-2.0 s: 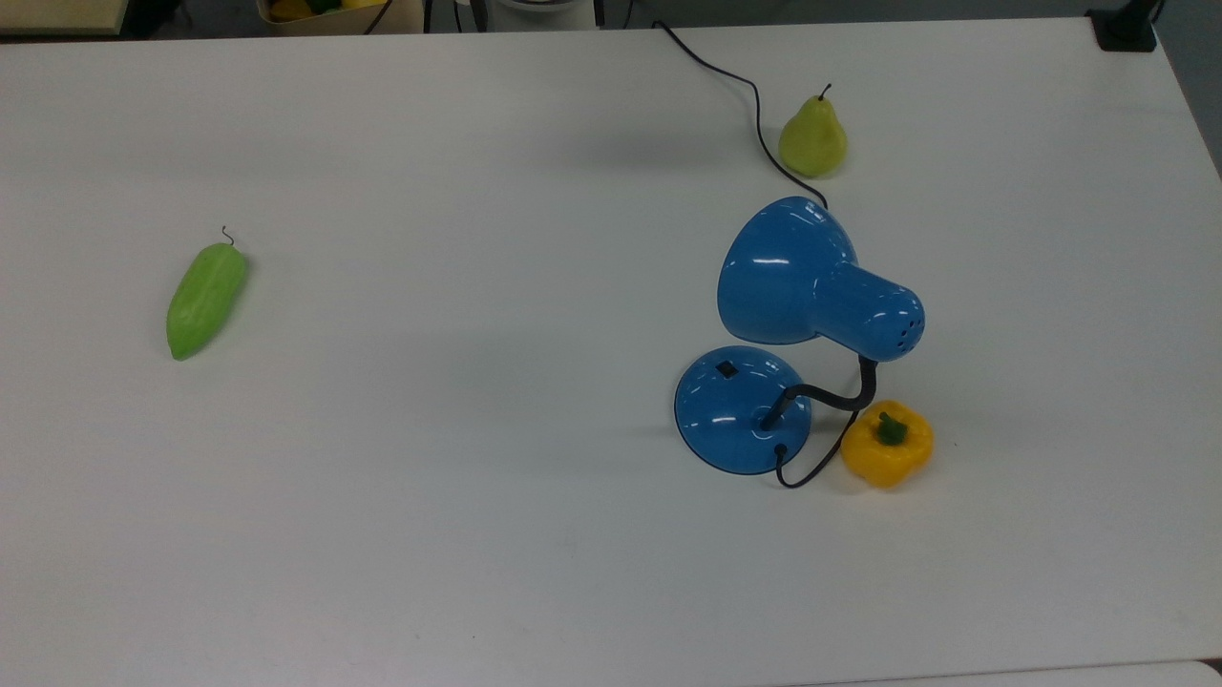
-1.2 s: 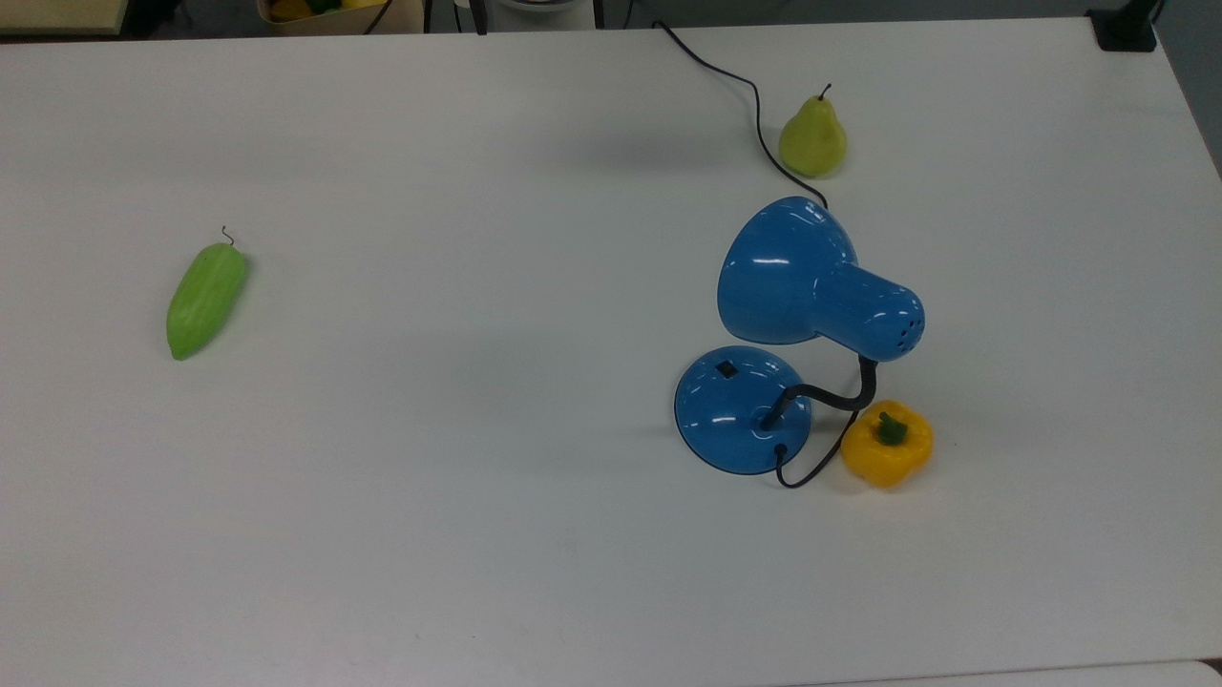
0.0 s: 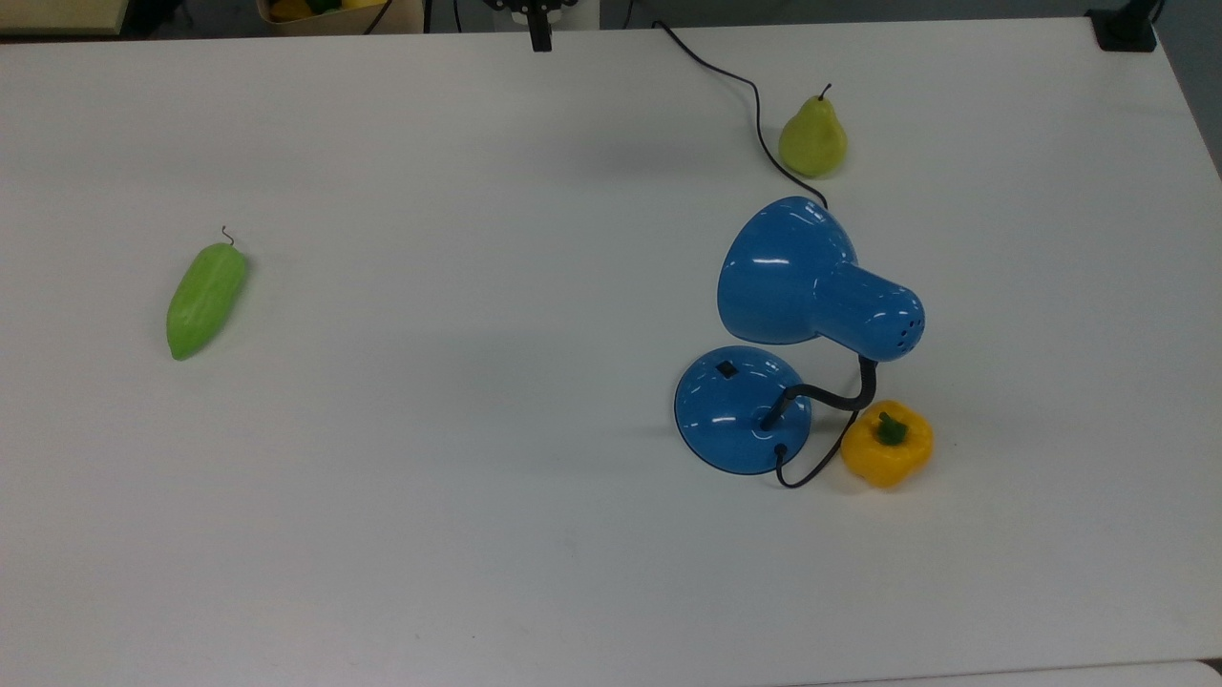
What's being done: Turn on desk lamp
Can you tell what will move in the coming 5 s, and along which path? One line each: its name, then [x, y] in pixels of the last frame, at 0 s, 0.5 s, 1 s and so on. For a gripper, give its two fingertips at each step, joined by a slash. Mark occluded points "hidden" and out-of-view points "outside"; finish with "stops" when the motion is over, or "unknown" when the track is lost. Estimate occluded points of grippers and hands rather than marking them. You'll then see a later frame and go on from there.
gripper: [540, 46]/[541, 46] [572, 69]/[573, 69] [617, 151]/[618, 151] [649, 222]/[650, 221] [661, 290]/[662, 290] [683, 333]/[684, 333] [715, 363]/[716, 363] [726, 371]/[727, 371] [735, 371]/[736, 371] stops

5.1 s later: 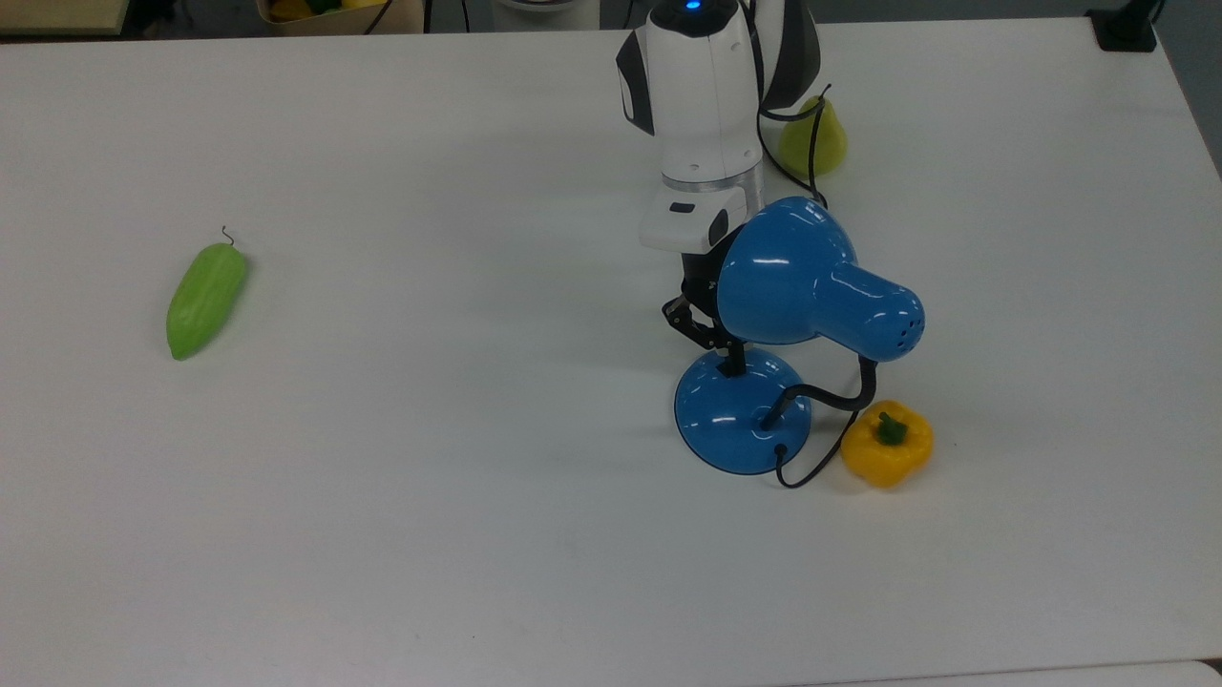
gripper: [737, 374]/[737, 374] [737, 374]/[737, 374] [737, 374]/[737, 374] [737, 375]/[738, 374] [737, 375]/[738, 374] [737, 375]/[738, 375] [738, 375]/[738, 375] [739, 375]/[740, 374] [748, 358]/[749, 358] [723, 251]/[740, 247] [652, 71]/[740, 54]

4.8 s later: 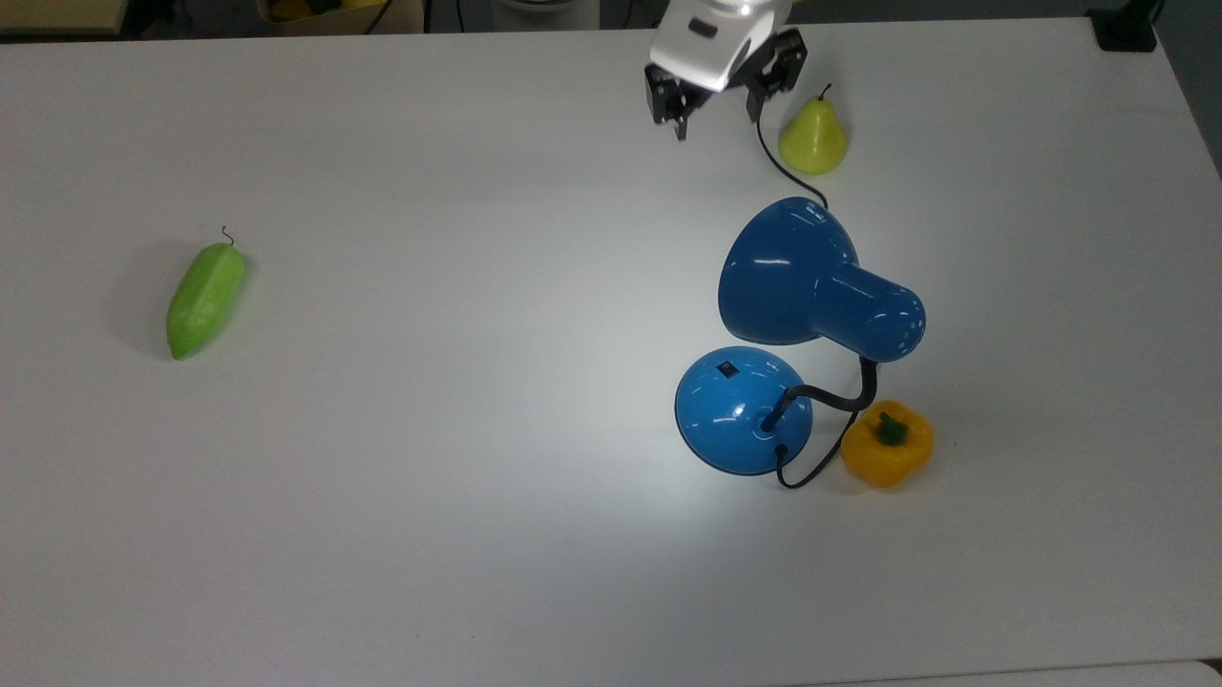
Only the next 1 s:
gripper: [686, 141]/[749, 126] outside [435, 5]/[542, 4]

